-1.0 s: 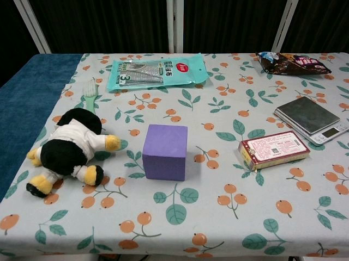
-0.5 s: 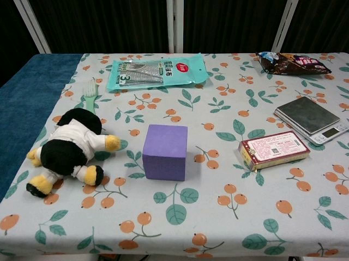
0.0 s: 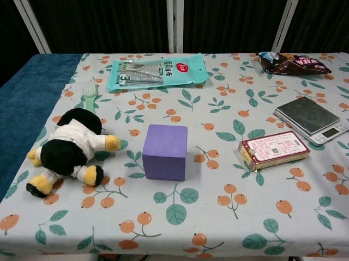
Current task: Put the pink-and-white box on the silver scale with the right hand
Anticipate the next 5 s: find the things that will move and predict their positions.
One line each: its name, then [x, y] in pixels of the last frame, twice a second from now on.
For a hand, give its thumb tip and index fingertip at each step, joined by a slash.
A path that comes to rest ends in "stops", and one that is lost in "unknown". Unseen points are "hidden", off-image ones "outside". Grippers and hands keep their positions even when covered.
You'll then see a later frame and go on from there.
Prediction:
pink-and-white box: [274, 150] [274, 150] [274, 150] [274, 150] [274, 150] [273, 150] [269, 149] [274, 135] [307, 102] [310, 104] [309, 108]
right robot hand: outside [348, 132]/[330, 128] [340, 140]/[318, 138] [337, 141]/[315, 136] [326, 142]/[300, 118] [294, 161]/[259, 109] [276, 164]/[251, 132] [278, 149]/[257, 121] [310, 117]/[291, 90] [320, 118]/[300, 76] outside

